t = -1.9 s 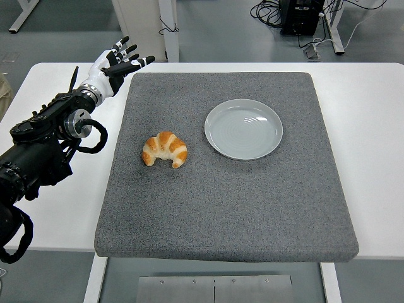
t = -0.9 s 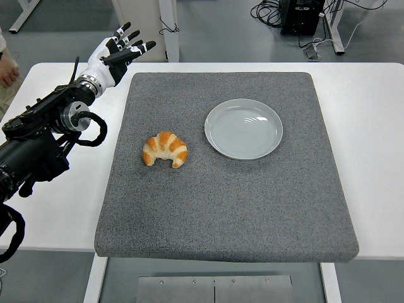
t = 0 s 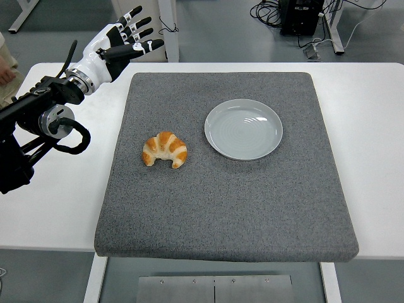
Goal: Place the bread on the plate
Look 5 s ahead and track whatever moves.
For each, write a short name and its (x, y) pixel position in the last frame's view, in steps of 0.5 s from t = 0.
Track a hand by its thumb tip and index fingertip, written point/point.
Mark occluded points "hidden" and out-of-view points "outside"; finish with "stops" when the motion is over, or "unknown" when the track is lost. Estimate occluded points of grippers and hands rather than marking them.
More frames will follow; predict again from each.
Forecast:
black and white robot hand: (163, 42)/(141, 8) (174, 85)/(160, 31) (177, 123)/(174, 64) (171, 147)/(180, 89) (160, 158)/(176, 101) (161, 161)/(178, 106) (171, 162)/(186, 109) (173, 163)/(188, 111) (173, 165)/(186, 114) (171, 164)/(183, 113) (171, 160)/(183, 120)

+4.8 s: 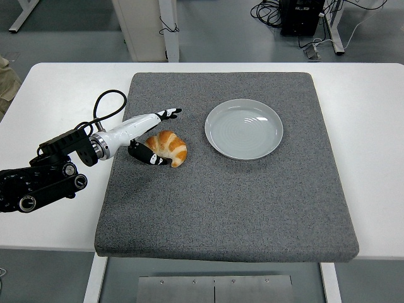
croissant bread: (165, 147) (169, 144) (164, 116) (153, 63) (152, 36) (190, 30) (228, 44) (249, 71) (234, 87) (226, 106) (222, 116)
black and white robot hand: (169, 162)/(181, 110) (175, 157)/(185, 133) (169, 130)/(181, 106) (158, 78)/(171, 52) (157, 52)/(171, 26) (194, 47)/(210, 20) (229, 60)/(248, 35) (250, 85)/(268, 63) (235, 100)/(252, 80) (227, 118)/(243, 98) (223, 127)/(239, 108)

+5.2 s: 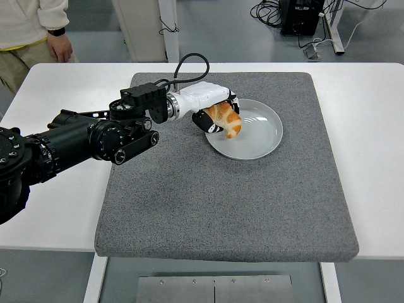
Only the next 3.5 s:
croissant bread: (222, 118) (224, 131) stops
black and white robot hand: (223, 129)/(239, 110) (225, 143)/(240, 124) (227, 141)/(251, 100) (256, 98)/(279, 37) (254, 51)/(248, 6) (214, 24)/(187, 0) (171, 34)/(144, 10) (160, 49)/(131, 23)

